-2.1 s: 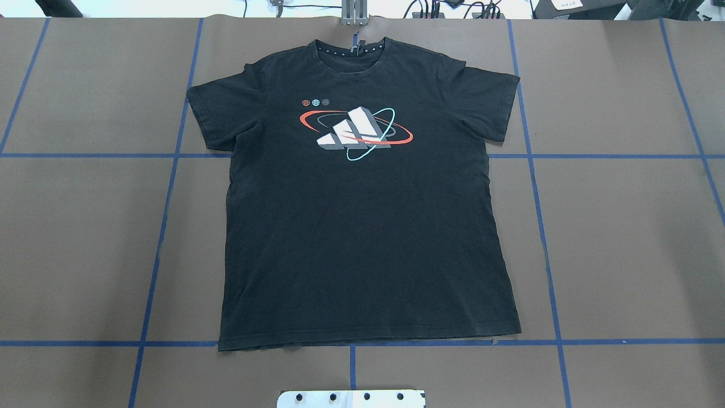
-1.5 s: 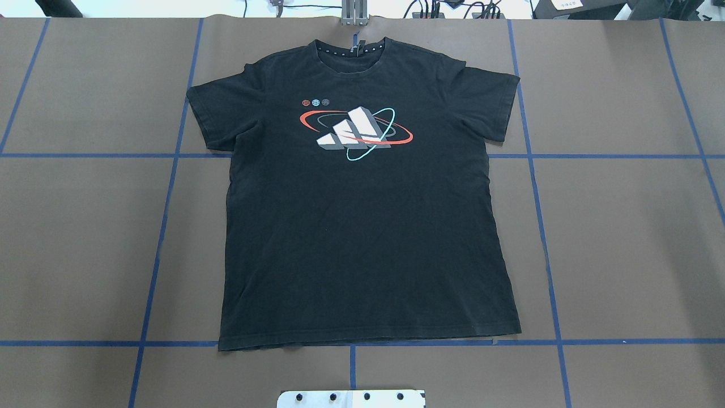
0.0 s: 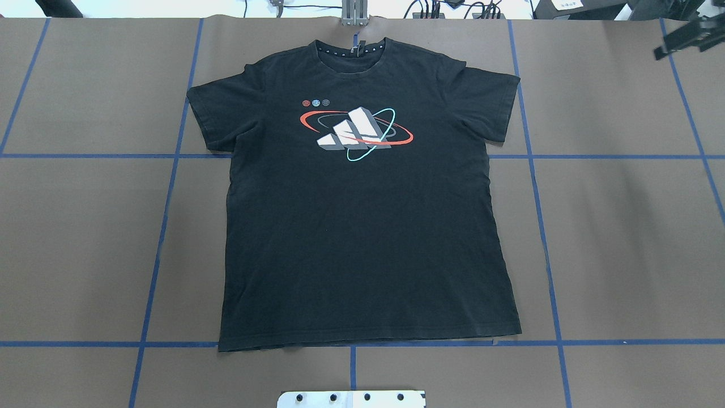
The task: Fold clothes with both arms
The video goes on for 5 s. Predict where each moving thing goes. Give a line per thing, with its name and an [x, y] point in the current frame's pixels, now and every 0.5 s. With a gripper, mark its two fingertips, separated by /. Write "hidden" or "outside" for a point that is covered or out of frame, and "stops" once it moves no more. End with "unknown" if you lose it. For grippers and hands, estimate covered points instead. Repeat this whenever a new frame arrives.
robot's right gripper: [652, 55]/[693, 47] [543, 45]/[582, 43] [520, 65]/[555, 63] [507, 81]/[537, 77] [508, 83]/[531, 78] [506, 80]/[524, 77] [504, 82]/[519, 79] [514, 81]/[514, 81] [503, 72]/[503, 72] [433, 85]/[434, 85] [400, 93]/[400, 93]

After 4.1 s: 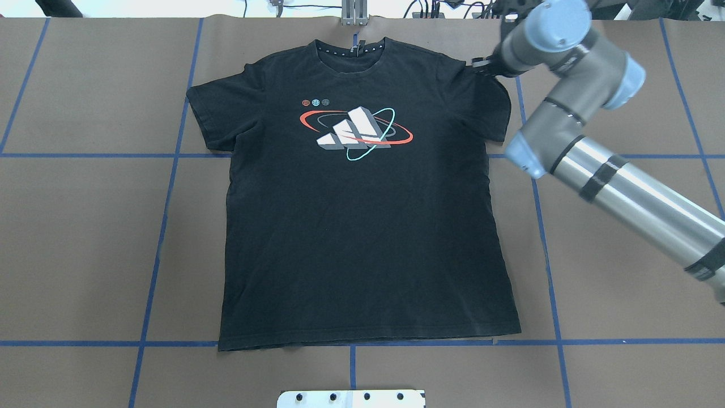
robot's left gripper: outside outside outside outside [26, 31]/[65, 49] [134, 56]/[172, 63] [165, 68]/[200, 73] [179, 81]/[202, 85] [186, 90]/[204, 93] [195, 91]/[195, 92] [208, 77]/[208, 77]
robot's right gripper: [488, 74]/[489, 74] [418, 89]/[419, 89] [397, 94]/[397, 95] [386, 88]/[405, 91] [415, 59]/[457, 61] [503, 60]/[547, 57] [565, 83]/[607, 78] stops

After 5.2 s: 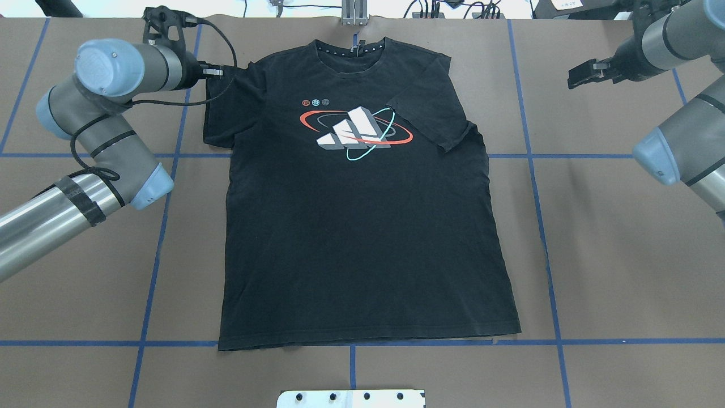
robot's left gripper: [216, 70]/[216, 70] [257, 76]/[258, 76] [289, 76]/[289, 76] [293, 73]/[295, 73] [275, 76]/[306, 78] [232, 110]/[275, 116] [219, 184]/[262, 189] [211, 279]/[255, 281] [207, 328]/[251, 327] [207, 334]/[246, 332] [212, 339]/[245, 338]
robot's right gripper: [570, 85]/[611, 79] [570, 84]/[611, 79] [569, 85]/[610, 80] [566, 86]/[607, 81] [555, 84]/[596, 82] [537, 125]/[579, 126] [538, 209]/[583, 211] [532, 279]/[579, 279] [530, 287]/[577, 287] stops

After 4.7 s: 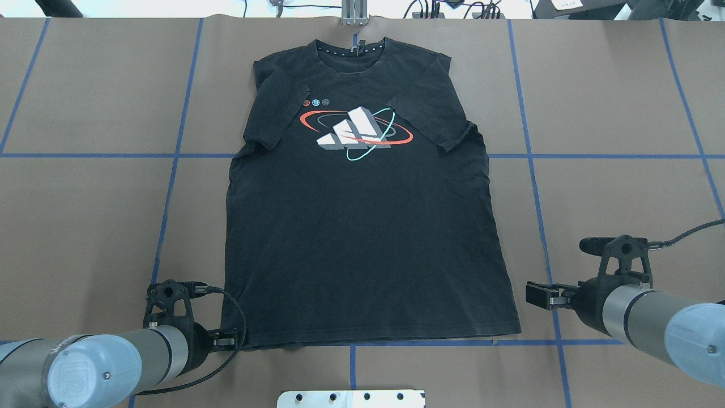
black printed T-shirt: [364, 202] [364, 202] [364, 202] [364, 202] [364, 202] [364, 202] [364, 202] [364, 202] [364, 202] [364, 202] [362, 218]
robot's left gripper: [208, 334]/[244, 333] [215, 341]/[246, 340] [219, 341]/[244, 341] [232, 339]/[234, 339] [234, 335]/[236, 334] [233, 328]/[235, 328] [233, 323]/[235, 323] [233, 323]/[234, 323] [233, 323]/[235, 323] [234, 323]/[236, 323] [227, 335]/[229, 335]
robot's right gripper: [529, 287]/[576, 286] [529, 286]/[576, 286] [529, 286]/[576, 285] [529, 285]/[575, 285] [527, 295]/[574, 297] [519, 320]/[562, 323] [507, 326]/[536, 328] [505, 327]/[528, 328] [512, 327]/[520, 327] [514, 326]/[514, 326] [525, 318]/[525, 318]

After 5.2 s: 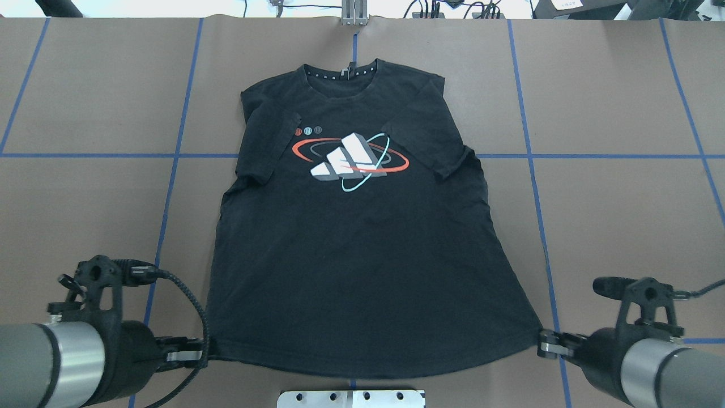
black printed T-shirt: [361, 229] [365, 268] [362, 258] [356, 207] [355, 196] [354, 189] [353, 184] [353, 178] stops
robot's left gripper: [213, 344]/[215, 344] [190, 363]/[192, 363] [204, 317]/[206, 317] [217, 228]/[219, 228] [218, 177]/[220, 177] [220, 141]/[222, 141] [226, 112]/[228, 112] [228, 98]/[230, 98] [226, 101]/[228, 101] [221, 97]/[232, 99] [195, 106]/[232, 116]
robot's right gripper: [540, 334]/[540, 334] [555, 399]/[556, 399] [537, 317]/[537, 317] [503, 210]/[503, 211] [496, 151]/[497, 151] [491, 117]/[492, 117] [485, 97]/[486, 97] [489, 102]/[489, 102] [489, 106]/[489, 107] [483, 101]/[500, 105] [477, 92]/[519, 100]

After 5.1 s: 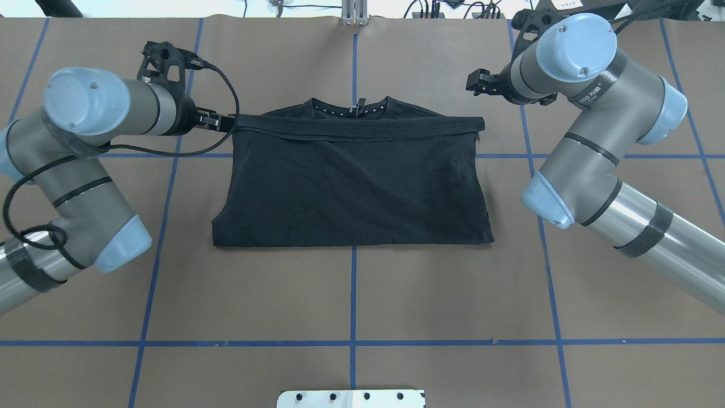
black printed T-shirt: [355, 177] [355, 177] [355, 177] [355, 177] [355, 177] [355, 177] [355, 177] [352, 178] [332, 170] [299, 155] [268, 142]
robot's left gripper: [193, 114]/[233, 125] [209, 182]/[246, 191] [218, 214]/[254, 222] [219, 218]/[251, 225] [218, 223]/[238, 228] [208, 227]/[228, 232] [216, 232]/[226, 234] [223, 238]/[223, 238] [187, 199]/[187, 199] [150, 101]/[150, 101] [149, 50]/[154, 53]
robot's right gripper: [477, 92]/[520, 100] [474, 92]/[517, 101] [474, 92]/[517, 101] [474, 93]/[517, 102] [473, 94]/[516, 102] [472, 95]/[515, 103] [472, 96]/[515, 104] [470, 98]/[513, 105] [466, 102]/[509, 110] [462, 105]/[504, 113] [452, 110]/[495, 118]

